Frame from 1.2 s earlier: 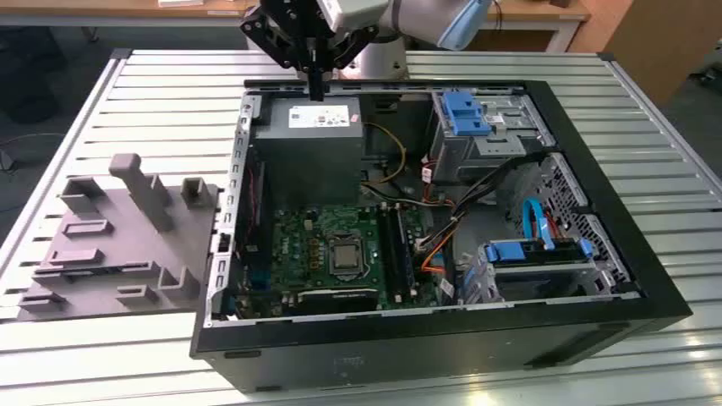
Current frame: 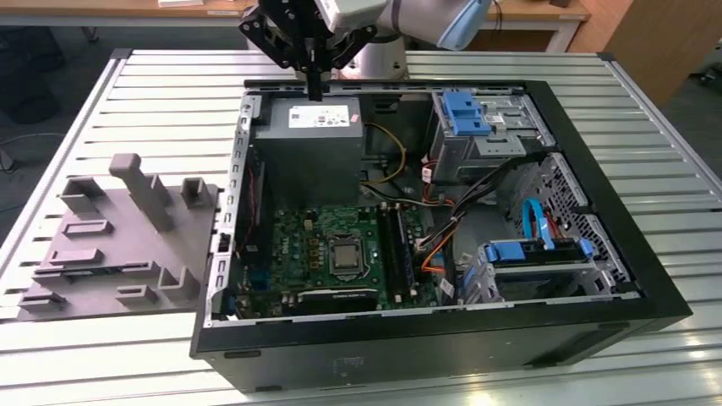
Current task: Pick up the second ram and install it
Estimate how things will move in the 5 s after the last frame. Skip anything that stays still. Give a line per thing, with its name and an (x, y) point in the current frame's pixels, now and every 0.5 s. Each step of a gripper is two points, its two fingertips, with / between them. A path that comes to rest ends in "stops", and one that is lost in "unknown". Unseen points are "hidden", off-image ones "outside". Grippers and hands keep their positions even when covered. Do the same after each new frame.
gripper: (323, 110)/(322, 110) (319, 110)/(318, 110) (312, 110)/(312, 110) (303, 111)/(303, 111) (292, 111)/(292, 111) (281, 111)/(281, 111) (270, 112)/(269, 112) (260, 112)/(259, 112) (250, 112)/(250, 112) (240, 112)/(239, 112) (229, 113)/(229, 113)

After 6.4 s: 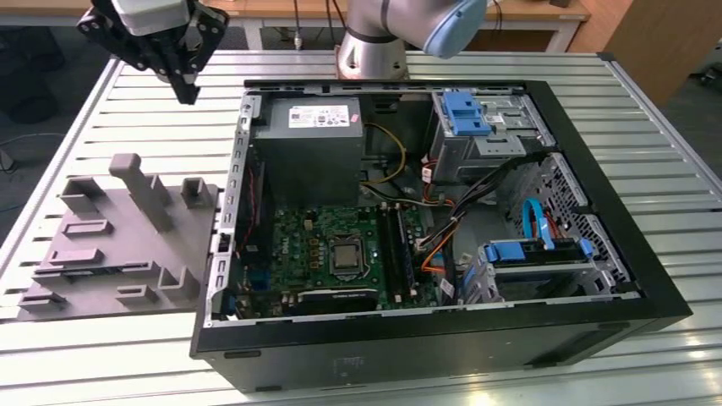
gripper: (199, 114)/(199, 114) (184, 115)/(184, 115) (168, 116)/(168, 116) (152, 116)/(151, 116) (136, 117)/(136, 117) (123, 118)/(122, 118) (112, 118)/(111, 118) (110, 119)/(110, 119) (109, 121)/(108, 121) (106, 127)/(106, 127) (103, 132)/(103, 132)

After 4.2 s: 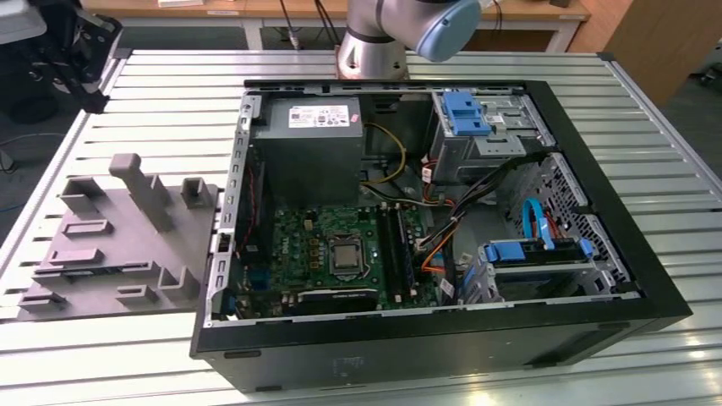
gripper: (108, 123)/(107, 123) (105, 129)/(104, 129) (102, 133)/(101, 133) (99, 139)/(98, 139) (96, 145)/(95, 145) (93, 151)/(92, 151) (90, 157)/(89, 157) (87, 164)/(87, 164) (86, 170)/(85, 170) (85, 177)/(84, 177) (84, 185)/(84, 185)

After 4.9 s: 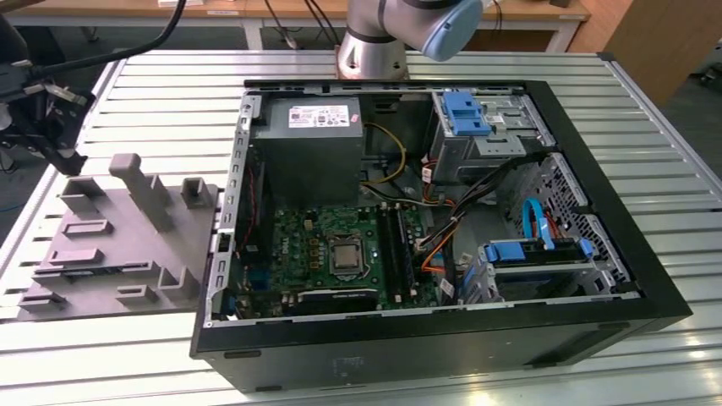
gripper: (84, 184)/(84, 184) (84, 192)/(84, 192) (84, 199)/(83, 199) (84, 207)/(84, 207) (85, 213)/(84, 213) (85, 220)/(84, 220) (85, 226)/(84, 226) (83, 231)/(83, 231) (80, 234)/(80, 234) stops

